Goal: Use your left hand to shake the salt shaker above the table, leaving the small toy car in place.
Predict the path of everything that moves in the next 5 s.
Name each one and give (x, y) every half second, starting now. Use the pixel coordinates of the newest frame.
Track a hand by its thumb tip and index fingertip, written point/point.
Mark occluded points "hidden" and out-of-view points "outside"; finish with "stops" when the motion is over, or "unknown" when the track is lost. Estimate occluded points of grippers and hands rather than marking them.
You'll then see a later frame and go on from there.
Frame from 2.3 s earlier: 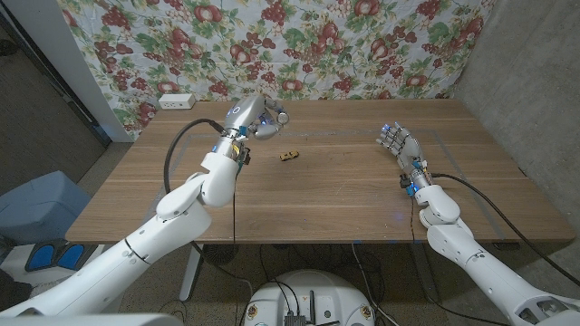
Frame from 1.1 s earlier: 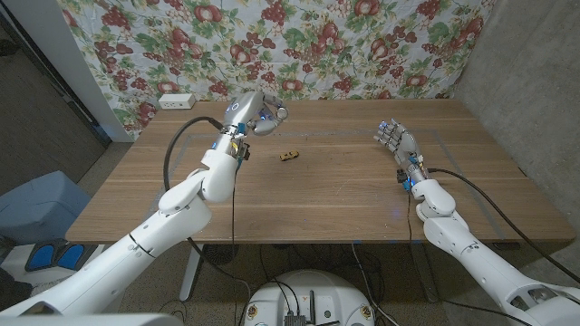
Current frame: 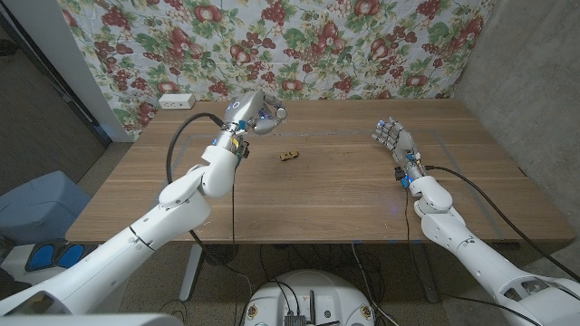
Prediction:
glass salt shaker: (282, 117) (279, 102) (278, 107) (279, 119) (279, 120) (279, 108) (277, 101) (277, 113) (278, 124) (279, 119) (281, 105)
left robot hand: (277, 120)/(284, 111) (275, 110)/(280, 100) (274, 113)/(280, 103) (275, 123)/(282, 114) (275, 123)/(281, 114) (274, 114)/(280, 105) (271, 109)/(277, 98) (272, 118)/(278, 108) (273, 127)/(280, 117) (275, 123)/(281, 113) (276, 112)/(282, 103)

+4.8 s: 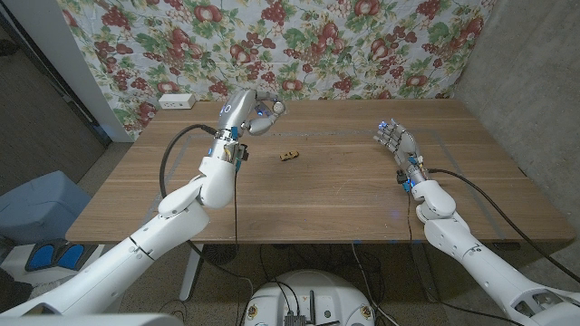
glass salt shaker: (281, 108) (281, 101) (283, 110) (286, 124) (288, 134) (289, 142) (291, 151) (295, 162) (298, 172) (300, 178) (300, 183)
left robot hand: (276, 114)/(283, 105) (276, 110)/(281, 99) (278, 117)/(285, 107) (281, 127)/(288, 118) (282, 134)/(290, 126) (283, 141)/(292, 133) (285, 148)/(294, 141) (288, 157)/(299, 150) (293, 166)/(303, 159) (294, 172)/(304, 165) (295, 177)/(305, 169)

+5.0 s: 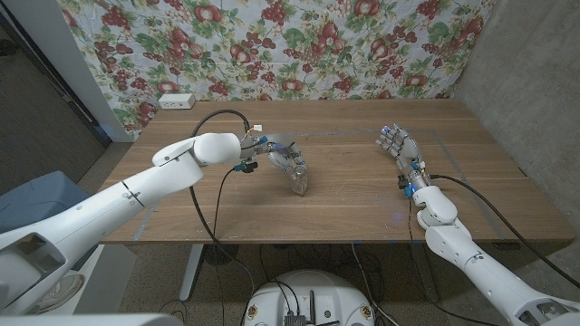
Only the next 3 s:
glass salt shaker: (300, 183) (299, 183) (307, 191) (315, 199) (324, 206) stops
left robot hand: (295, 177)/(305, 169) (293, 177)/(305, 169) (295, 168)/(305, 155) (298, 159)/(305, 140) (301, 150)/(305, 125) (294, 130)/(290, 106) (289, 118)/(280, 94)

